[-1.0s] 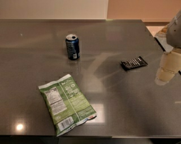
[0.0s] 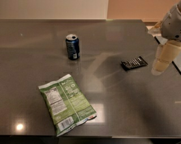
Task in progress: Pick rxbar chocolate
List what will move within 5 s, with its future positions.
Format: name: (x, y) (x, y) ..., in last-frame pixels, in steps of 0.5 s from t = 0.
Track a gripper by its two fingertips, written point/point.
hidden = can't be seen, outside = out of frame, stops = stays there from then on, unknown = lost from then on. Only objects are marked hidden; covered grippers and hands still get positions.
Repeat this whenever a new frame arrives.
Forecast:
black rxbar chocolate bar: (134, 64) (134, 64) (134, 64) (134, 64) (134, 64) (134, 64) (134, 64) (134, 64) (134, 64) (133, 60) (130, 54)
robot gripper: (148, 32)/(155, 74) (142, 32)/(150, 68) (135, 34)/(146, 67) (132, 40)/(145, 70) (131, 46)/(145, 74) (129, 51)/(144, 77) (128, 56)/(142, 79) (129, 59)/(140, 76) (130, 60)/(135, 68) (129, 56)/(134, 63) (128, 49)/(132, 56)

